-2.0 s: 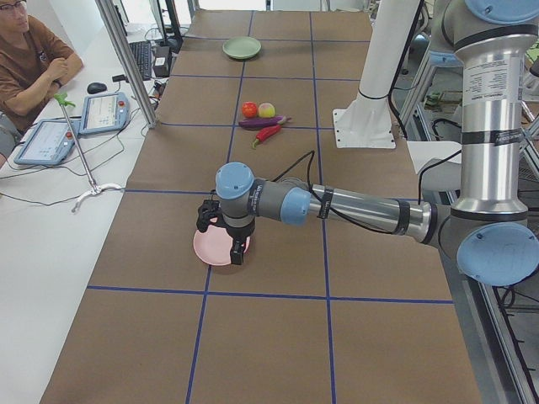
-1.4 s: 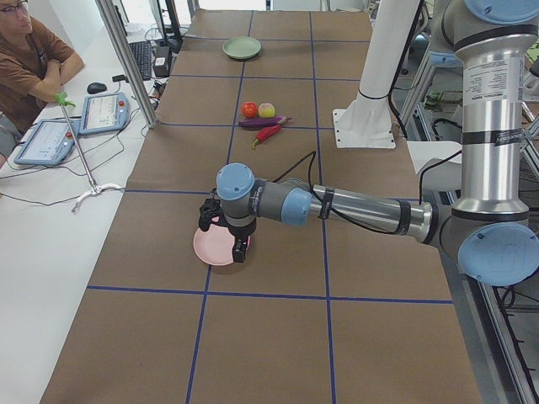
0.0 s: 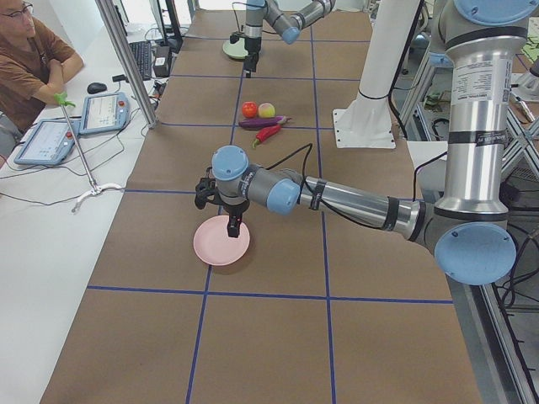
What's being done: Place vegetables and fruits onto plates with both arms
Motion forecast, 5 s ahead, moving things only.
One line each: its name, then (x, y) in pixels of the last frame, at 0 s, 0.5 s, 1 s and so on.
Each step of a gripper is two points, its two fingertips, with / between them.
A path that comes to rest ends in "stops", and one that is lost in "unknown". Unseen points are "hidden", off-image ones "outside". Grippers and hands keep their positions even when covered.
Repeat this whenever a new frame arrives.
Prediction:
red round fruit: (249, 109) (249, 109) (249, 109) (249, 109) (249, 109) (249, 109) (242, 95) (230, 71) (221, 49) (228, 40) (235, 32)
robot's left gripper: (236, 233)/(241, 207) (237, 230)/(243, 205) (237, 230)/(243, 205) (238, 230)/(243, 205) (238, 230)/(243, 205) (238, 229)/(243, 204) (237, 213)/(241, 189) (249, 165)/(247, 146) (267, 138)/(258, 123) (267, 135)/(257, 123) (269, 140)/(260, 129)
robot's right gripper: (249, 80)/(254, 74) (233, 96)/(242, 90) (233, 103)/(243, 98) (239, 107)/(249, 102) (244, 110)/(253, 105) (245, 111)/(254, 106) (243, 109)/(252, 105) (222, 79)/(231, 76) (217, 50)/(224, 46) (226, 36)/(230, 32) (233, 35)/(236, 29)

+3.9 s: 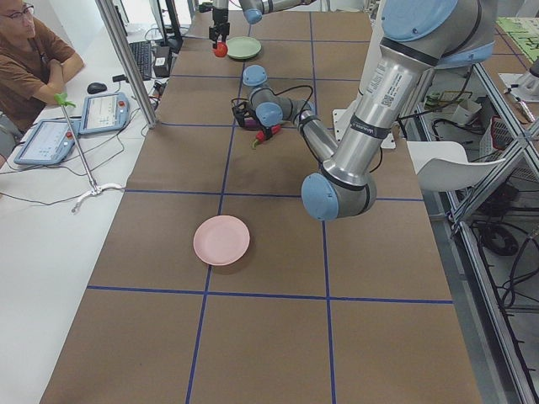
red round fruit: (220, 50) (227, 41) (234, 32) (240, 32) (243, 35) (245, 39) stops
red chili pepper: (266, 134) (266, 134) (266, 134) (256, 128) (235, 136) (215, 196) (209, 223) (211, 229) (213, 236) stops
robot's left gripper: (266, 139)/(258, 124) (267, 134)/(257, 122) (269, 140)/(260, 129) (261, 134)/(257, 129) (233, 141)/(230, 135) (209, 198)/(209, 191) (205, 243)/(205, 235) (203, 237)/(202, 219) (216, 193)/(212, 175) (229, 170)/(224, 152) (237, 150)/(231, 134)
robot's right gripper: (217, 52)/(224, 49) (225, 37)/(229, 32) (233, 35)/(236, 29) (239, 35)/(241, 29) (242, 39)/(245, 33) (242, 43)/(245, 38) (248, 57)/(254, 52) (257, 82)/(265, 77) (261, 98)/(270, 93) (259, 106)/(269, 101) (259, 112)/(269, 105)

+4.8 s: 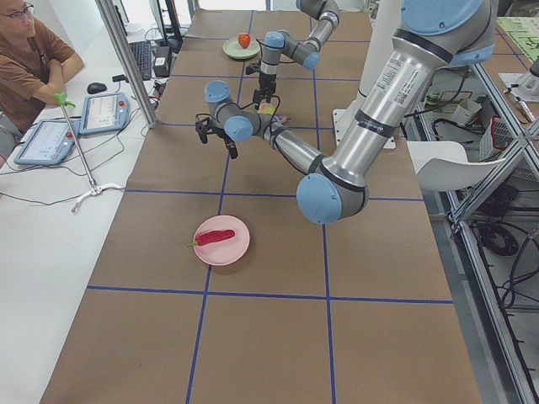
yellow-green peach: (266, 111) (266, 110) (266, 109) (264, 105) (249, 80) (235, 55) (237, 52) (239, 49) stops
purple eggplant: (263, 122) (263, 122) (263, 122) (263, 122) (263, 122) (263, 122) (256, 126) (250, 131) (242, 140) (224, 192) (220, 222)
robot's left gripper: (234, 158)/(228, 141) (246, 138)/(240, 123) (251, 133)/(244, 118) (251, 131)/(244, 117) (255, 128)/(248, 114) (261, 125)/(256, 113) (264, 126)/(260, 115) (256, 121)/(255, 116) (239, 146)/(239, 140) (220, 199)/(220, 192) (217, 230)/(217, 222)
robot's right gripper: (258, 111)/(268, 104) (260, 113)/(270, 106) (262, 109)/(268, 105) (259, 102)/(266, 98) (243, 80)/(249, 76) (231, 55)/(236, 50) (232, 45)/(236, 39) stops

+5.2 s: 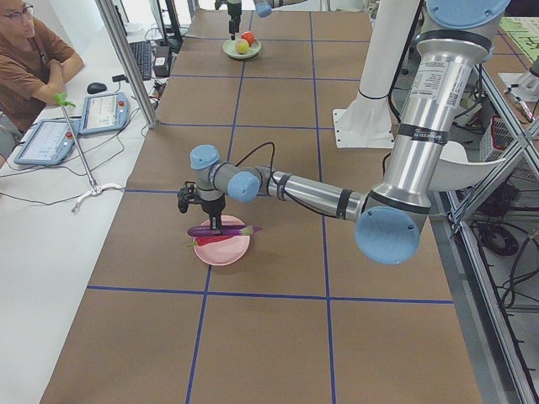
purple eggplant: (221, 231) (223, 238) (225, 246) stops
robot's left gripper: (220, 238)/(220, 230) (220, 248)/(220, 230) (216, 246)/(216, 226) (215, 239)/(216, 219) (202, 235)/(211, 214) (192, 249)/(204, 224) (199, 268)/(210, 241) (202, 269)/(211, 242) (207, 271)/(216, 244) (210, 263)/(218, 236) (210, 261)/(218, 233)
robot's right gripper: (234, 43)/(238, 36) (235, 42)/(239, 35) (236, 42)/(240, 35) (236, 40)/(239, 33) (233, 28)/(236, 22) (239, 16)/(240, 10) (255, 10)/(255, 3) (261, 10)/(261, 3) stops

